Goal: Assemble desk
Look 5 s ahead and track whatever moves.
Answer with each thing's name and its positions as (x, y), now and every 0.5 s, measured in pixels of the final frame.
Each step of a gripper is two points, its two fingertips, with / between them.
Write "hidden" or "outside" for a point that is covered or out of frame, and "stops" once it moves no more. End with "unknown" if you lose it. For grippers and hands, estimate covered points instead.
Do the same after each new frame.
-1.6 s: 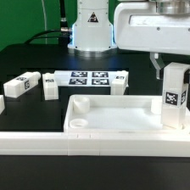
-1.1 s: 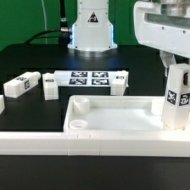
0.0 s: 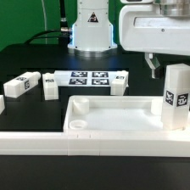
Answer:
gripper: (161, 79)/outside (159, 82)/outside (162, 82)/outside (172, 81)/(187, 77) (170, 80)/(188, 78) (168, 80)/(187, 80) (169, 79)/(186, 82) (169, 77)/outside (162, 77)/outside (160, 78)/outside (162, 82)/outside

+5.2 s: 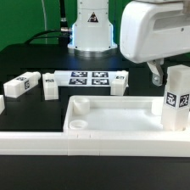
gripper: (163, 83)/outside (171, 81)/(186, 77) (170, 81)/(186, 78) (169, 79)/(188, 80) (172, 78)/(188, 81) (165, 76)/outside (161, 78)/outside (160, 81)/outside (162, 84)/outside (166, 85)/(186, 75) (171, 82)/(182, 77)

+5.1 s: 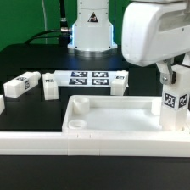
white desk leg: (175, 99) (175, 99) (172, 98) (168, 96) (170, 94) stops
white desk top: (128, 118) (127, 117) (124, 116) (119, 114) stops
gripper: (170, 82)/(183, 78) (167, 80)/(185, 79) (165, 79)/(184, 80) (157, 78)/(175, 81) (146, 68)/(187, 72) (133, 50)/(172, 52) (133, 50)/(172, 53) (102, 51)/(136, 51) (99, 53)/(133, 53) (97, 60)/(127, 61) (97, 66)/(125, 68)

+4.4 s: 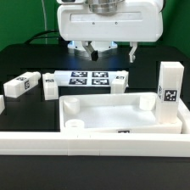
white desk leg: (120, 83) (120, 83) (120, 83) (120, 83) (120, 83) (120, 83) (120, 83) (119, 83) (119, 83) (117, 77) (116, 67)
gripper: (97, 60)/(127, 61) (96, 65)/(124, 66) (96, 67)/(124, 69) (99, 70)/(126, 71) (104, 77)/(131, 77) (104, 80)/(131, 80) (104, 83)/(130, 83) (105, 85)/(128, 85) (110, 85)/(122, 86) (108, 73)/(120, 73) (108, 71)/(121, 71)

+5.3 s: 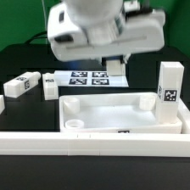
white desk leg: (115, 66) (116, 68) (113, 68) (105, 70) (95, 76) (83, 73) (80, 74) (78, 74) (74, 79) (73, 81) (74, 85)
gripper: (106, 65)/(120, 64) (108, 52)/(123, 50) (102, 39)/(118, 37) (96, 44)/(113, 42) (83, 50)/(100, 48) (69, 43)/(88, 42) (70, 41)/(89, 40) (66, 40)/(86, 39) (64, 44)/(84, 44) (63, 48)/(82, 48) (64, 53)/(82, 53)

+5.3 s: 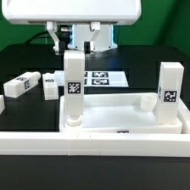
white desk leg: (74, 87) (74, 89) (76, 91) (78, 92) (78, 93) (78, 93) (79, 91) stops
gripper: (65, 54)/(83, 54) (65, 56)/(84, 56) (65, 57)/(84, 57) (69, 60)/(88, 60) (69, 61)/(88, 61) (69, 61)/(87, 61) (57, 61)/(99, 62) (55, 54)/(97, 54) (59, 53)/(101, 51) (60, 64)/(101, 60) (53, 68)/(94, 65)

